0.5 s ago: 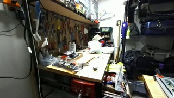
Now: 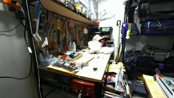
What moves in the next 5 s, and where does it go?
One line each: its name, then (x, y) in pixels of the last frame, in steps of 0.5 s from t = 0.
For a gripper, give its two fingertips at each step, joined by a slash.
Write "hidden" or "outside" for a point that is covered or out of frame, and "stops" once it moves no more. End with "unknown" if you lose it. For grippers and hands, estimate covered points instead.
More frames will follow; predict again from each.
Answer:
gripper: (130, 23)/(140, 19) (130, 23)/(140, 19) (128, 29)/(132, 29) (127, 39)/(129, 40) (126, 48)/(129, 50) (127, 55)/(131, 58) (127, 55)/(131, 58) (127, 56)/(131, 58) (133, 60)/(137, 62) (134, 64)/(138, 66) (134, 64)/(137, 66)

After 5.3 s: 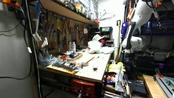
wide workbench drawer full of tools: (115, 82) (115, 82) (115, 82) (113, 81) (109, 81) (105, 81) (101, 80) (100, 80) stops
gripper: (132, 66)/(135, 68) (132, 72)/(133, 73) (128, 74)/(128, 74) (126, 74)/(126, 74) (122, 74)/(122, 74) (116, 73)/(116, 73) (112, 72)/(112, 72) (112, 72)/(112, 72) (111, 72)/(111, 72) (112, 70)/(112, 70) (121, 63)/(121, 64)

